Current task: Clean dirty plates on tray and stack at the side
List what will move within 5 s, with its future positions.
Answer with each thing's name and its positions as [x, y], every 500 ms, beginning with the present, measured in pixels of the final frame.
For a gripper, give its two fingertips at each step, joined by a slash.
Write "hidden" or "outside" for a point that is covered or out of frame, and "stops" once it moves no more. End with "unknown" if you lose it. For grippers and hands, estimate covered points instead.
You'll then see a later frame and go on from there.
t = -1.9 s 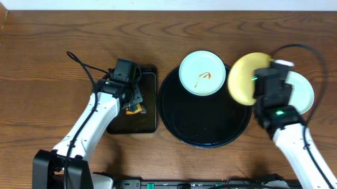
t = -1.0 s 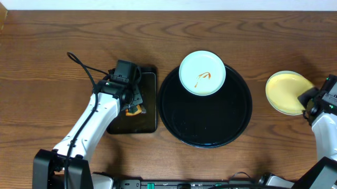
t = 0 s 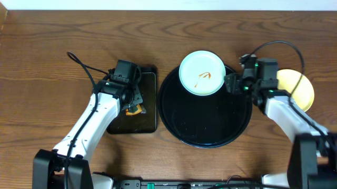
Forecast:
pale green plate: [202, 73] [202, 81] [203, 91] [208, 109] [208, 112] stops
robot's right gripper: [225, 78]/[237, 77] [222, 80]/[225, 80] [226, 86]/[226, 86] [231, 107]/[231, 107] stops

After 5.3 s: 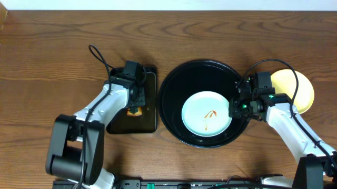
pale green plate: [206, 113] [206, 113] [206, 113] [206, 113] [206, 113] [206, 113] [206, 113] [206, 113] [206, 113] [204, 113] [199, 113]
orange and green sponge: [134, 106] [133, 99] [133, 93] [133, 91] [133, 89] [132, 80] [133, 72] [139, 90] [153, 97] [184, 98] [210, 113]
robot's left gripper: [132, 101]/[133, 101] [131, 93]/[132, 93] [129, 87]/[130, 87] [129, 86]/[130, 86] [129, 86]/[130, 85] [131, 72]/[132, 72] [131, 69]/[132, 69] [136, 91]/[137, 90] [144, 92]/[144, 92] [190, 93]/[190, 93] [210, 110]/[210, 110]
robot's right gripper: [230, 109]/[230, 109] [230, 109]/[230, 109] [230, 110]/[230, 110] [230, 110]/[230, 110] [230, 110]/[230, 110] [230, 109]/[230, 109] [230, 109]/[230, 109] [230, 109]/[230, 109] [229, 109]/[229, 109] [229, 107]/[229, 107] [221, 111]/[221, 111]

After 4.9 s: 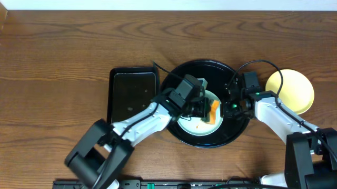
pale green plate: [199, 113] [199, 113] [199, 112] [199, 112] [198, 112] [197, 111] [198, 112] [197, 108] [207, 94] [216, 83] [222, 80]
orange and green sponge: [211, 112] [206, 116] [187, 110] [198, 114] [191, 112] [173, 101] [144, 96] [137, 100] stops
robot's left gripper: [209, 108]/[210, 108] [203, 114]/[204, 114] [184, 103]/[185, 103] [201, 116]/[202, 116] [182, 102]/[183, 102] [172, 96]/[173, 96] [136, 91]/[137, 90] [134, 93]/[135, 93] stops
robot's right gripper: [221, 111]/[221, 111] [221, 111]/[221, 111] [221, 111]/[221, 111] [221, 112]/[221, 112] [221, 113]/[221, 113] [220, 111]/[220, 111] [221, 110]/[222, 110] [216, 104]/[216, 104] [221, 86]/[221, 86] [240, 76]/[240, 76] [238, 72]/[238, 72]

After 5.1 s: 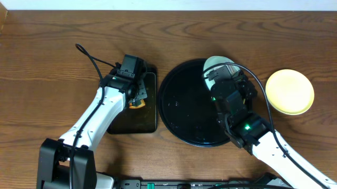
pale green plate: [224, 80] [235, 82] [281, 80] [290, 90] stops
orange and green sponge: [136, 99] [136, 99] [136, 99] [136, 99] [136, 93] [136, 88] stops
robot's left gripper: [133, 93]/[134, 93] [133, 93]/[134, 93] [133, 93]/[134, 93] [133, 93]/[133, 93] [128, 84]/[132, 84] [121, 85]/[139, 85] [106, 111]/[127, 108] [95, 125]/[119, 122] stops
robot's right gripper: [240, 72]/[240, 72] [256, 78]/[256, 78] [306, 90]/[306, 90] [313, 95]/[320, 102] [270, 86]/[283, 90] [230, 91]/[255, 87] [238, 103]/[267, 99] [244, 116]/[274, 112] [248, 117]/[278, 114] [255, 112]/[290, 108] [245, 108]/[276, 105]

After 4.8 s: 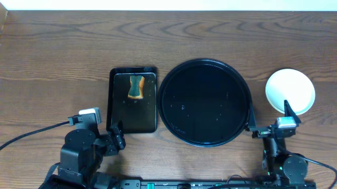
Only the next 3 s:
robot's left gripper: [96, 125]/[120, 122] [96, 125]/[120, 122] [96, 125]/[120, 122] [88, 121]/[112, 116] [88, 111]/[110, 107] [90, 109]/[113, 106] [90, 109]/[113, 107]
robot's right gripper: [251, 104]/[283, 101] [245, 109]/[274, 106] stops

